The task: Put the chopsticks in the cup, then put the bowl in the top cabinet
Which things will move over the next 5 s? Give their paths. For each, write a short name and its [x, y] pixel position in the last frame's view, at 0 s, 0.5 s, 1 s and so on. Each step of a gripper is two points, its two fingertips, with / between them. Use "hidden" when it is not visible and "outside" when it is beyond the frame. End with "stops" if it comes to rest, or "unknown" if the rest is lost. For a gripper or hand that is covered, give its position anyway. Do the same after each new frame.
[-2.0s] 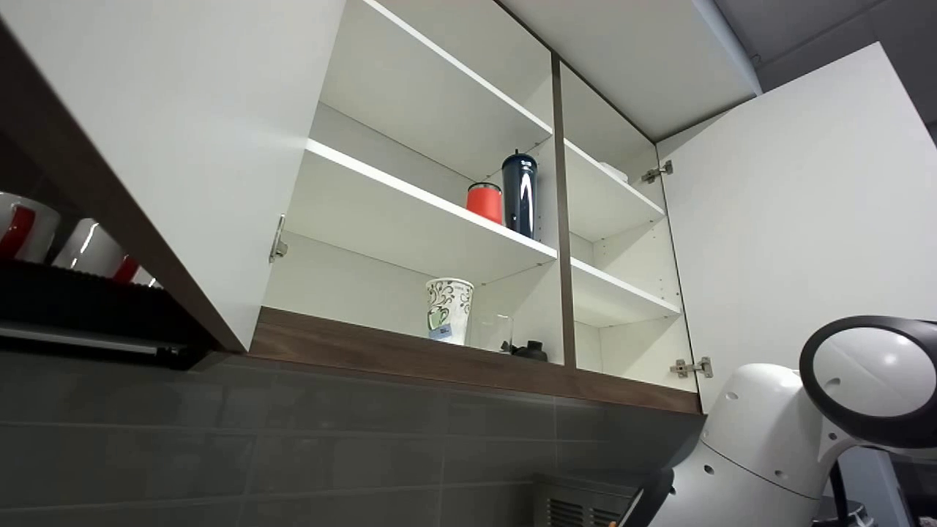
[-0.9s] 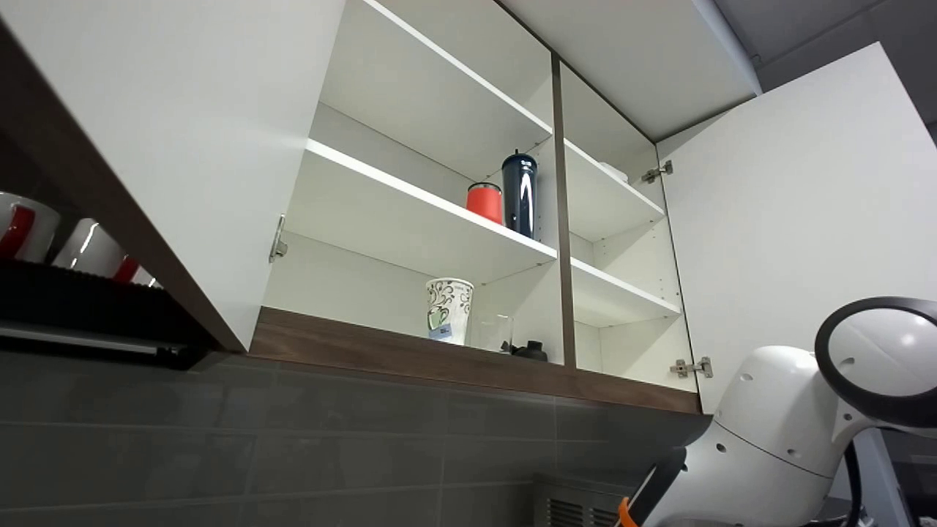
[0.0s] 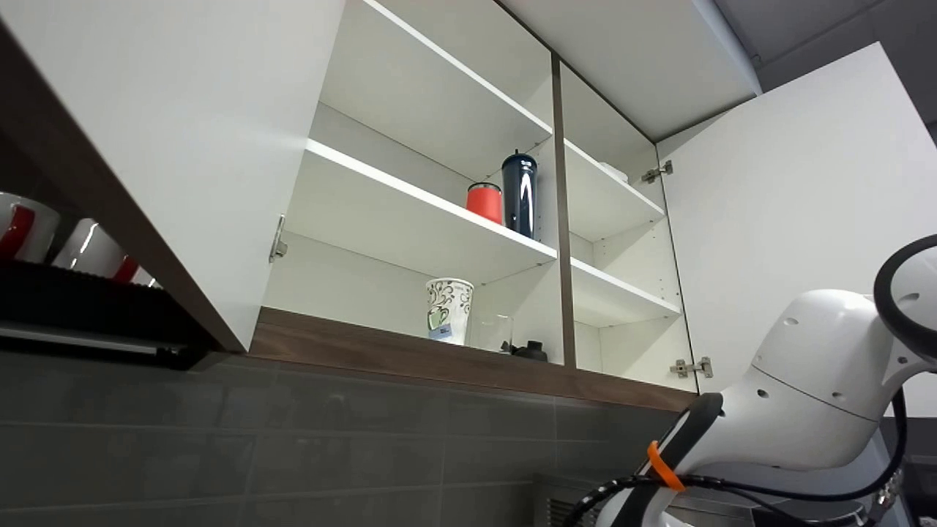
wooden chopsticks: hidden hidden hidden hidden hidden hidden [548, 482] [538, 469] [507, 436] [490, 414] [489, 411]
patterned paper cup: hidden hidden hidden hidden hidden hidden [581, 521] [568, 516] [520, 487] [492, 466] [488, 461]
gripper: outside outside outside outside outside outside outside outside outside [556, 520]/[555, 519] [536, 498]/[535, 497]

